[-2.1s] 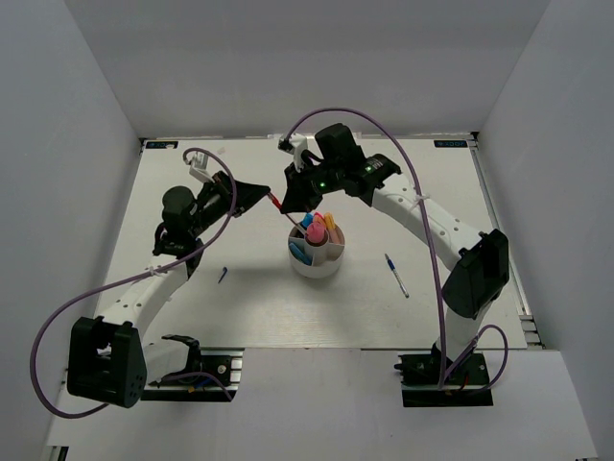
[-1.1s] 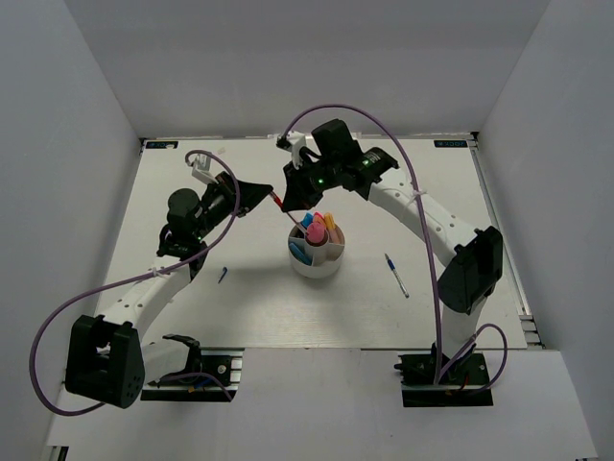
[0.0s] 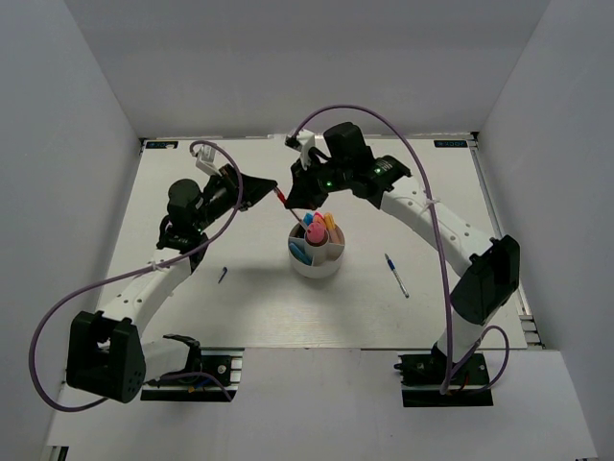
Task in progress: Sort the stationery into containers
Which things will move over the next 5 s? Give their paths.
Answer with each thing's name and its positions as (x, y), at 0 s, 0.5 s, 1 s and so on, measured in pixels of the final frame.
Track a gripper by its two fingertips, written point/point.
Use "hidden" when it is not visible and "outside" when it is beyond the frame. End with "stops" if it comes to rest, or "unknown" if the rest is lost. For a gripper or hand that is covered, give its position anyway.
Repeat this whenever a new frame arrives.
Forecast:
red pen: (291, 208) (291, 201) (291, 194) (297, 207) (316, 235) (324, 251) (329, 254) (336, 253) stops
red pen cap: (277, 190) (278, 181) (276, 174) (288, 187) (316, 220) (329, 239) (338, 242) (349, 239) stops
robot's left gripper: (275, 182)/(276, 182) (275, 172)/(276, 172) (273, 165)/(274, 165) (282, 172)/(284, 173) (328, 210)/(329, 212) (336, 229)/(337, 231) (337, 233)/(342, 246) (292, 186)/(297, 190) (226, 249)/(232, 249) (220, 268)/(226, 268) (223, 267)/(229, 267)
robot's right gripper: (285, 204)/(285, 204) (285, 197)/(285, 197) (284, 210)/(295, 196) (336, 200)/(354, 188) (370, 192)/(389, 188) (376, 190)/(394, 187) (376, 194)/(394, 191) (377, 194)/(394, 191) (376, 197)/(392, 194) stops

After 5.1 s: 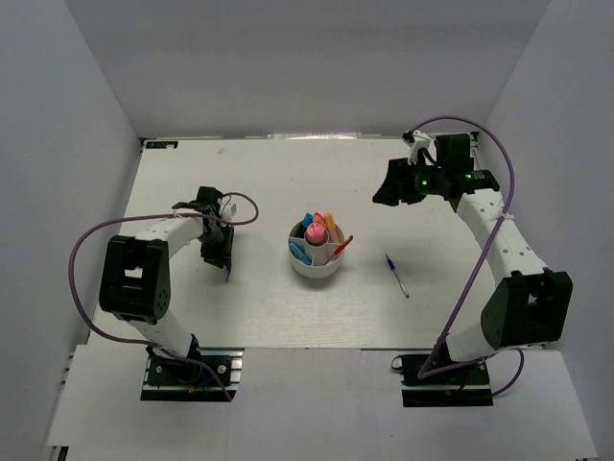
blue pen cap: (228, 274) (229, 272) (242, 247) (258, 184) (261, 182) (261, 182) (263, 184) (267, 190) (265, 195) (267, 197) (270, 199)
robot's left gripper: (223, 266)/(230, 266) (227, 270)/(230, 270) (241, 235)/(243, 234) (255, 175)/(257, 174) (256, 173)/(258, 172) (257, 174)/(259, 173) (259, 179)/(261, 178) (259, 187)/(269, 182) (266, 184)/(269, 182) (268, 190)/(270, 189) (270, 195)/(271, 194)
robot's right gripper: (373, 198)/(388, 195) (373, 198)/(387, 196) (364, 200)/(373, 197) (300, 196)/(304, 191) (266, 197)/(271, 194) (259, 196)/(264, 192) (261, 195)/(261, 195) (261, 197)/(261, 197) (261, 210)/(261, 210) (266, 207)/(266, 207) (267, 208)/(267, 208)

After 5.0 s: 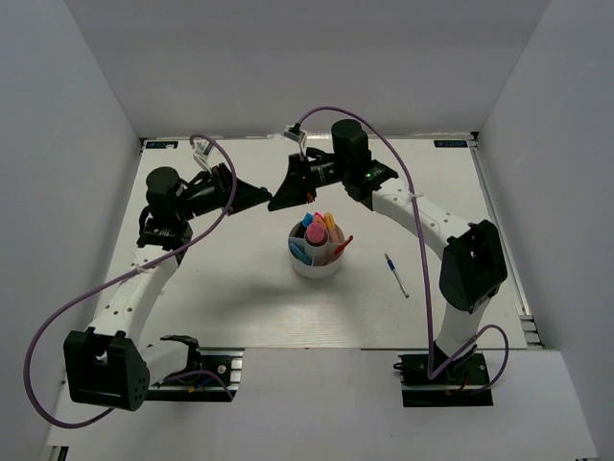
blue pen: (396, 276) (396, 276) (396, 276) (396, 276) (396, 276) (396, 276) (396, 276) (396, 276) (395, 276) (389, 264) (370, 220)
blue pen cap: (270, 199) (271, 201) (273, 205) (274, 209) (273, 207) (264, 192) (251, 186) (248, 189) (249, 191) (251, 190) (258, 187)
robot's left gripper: (270, 195)/(271, 194) (270, 193)/(272, 192) (271, 200)/(273, 199) (272, 203)/(273, 203) (272, 202)/(272, 202) (259, 184)/(260, 183) (243, 181)/(245, 180) (242, 184)/(244, 183) (244, 185)/(246, 184) (245, 186)/(247, 185) (253, 184)/(255, 183)
robot's right gripper: (267, 208)/(267, 208) (268, 210)/(268, 210) (269, 213)/(269, 213) (272, 219)/(272, 219) (275, 219)/(275, 214) (339, 205)/(342, 204) (388, 260)/(391, 259) (388, 273)/(398, 269) (388, 271)/(393, 270) (390, 269)/(392, 269) (371, 228)/(371, 228)

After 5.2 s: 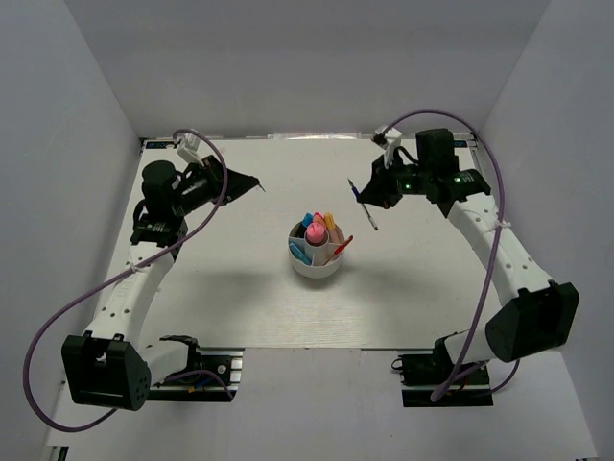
blue pen: (363, 204) (314, 215) (290, 219) (287, 218) (286, 217) (286, 216) (286, 216) (285, 216) (283, 215) stops
robot's left gripper: (256, 179)/(257, 179) (258, 170)/(259, 170) (260, 176)/(260, 176) (260, 181)/(260, 180) (260, 182)/(261, 182) (262, 186)/(263, 185) (261, 183)/(262, 182) (261, 183)/(262, 182) (263, 189)/(264, 188) stops
robot's right gripper: (357, 198)/(357, 198) (298, 216)/(298, 216) (282, 212)/(282, 212) (280, 213)/(280, 213) (279, 211)/(279, 211) (279, 210)/(279, 210) (279, 211)/(279, 211) (280, 211)/(280, 211) (274, 207)/(274, 207) (272, 207)/(272, 207) (268, 206)/(268, 206)

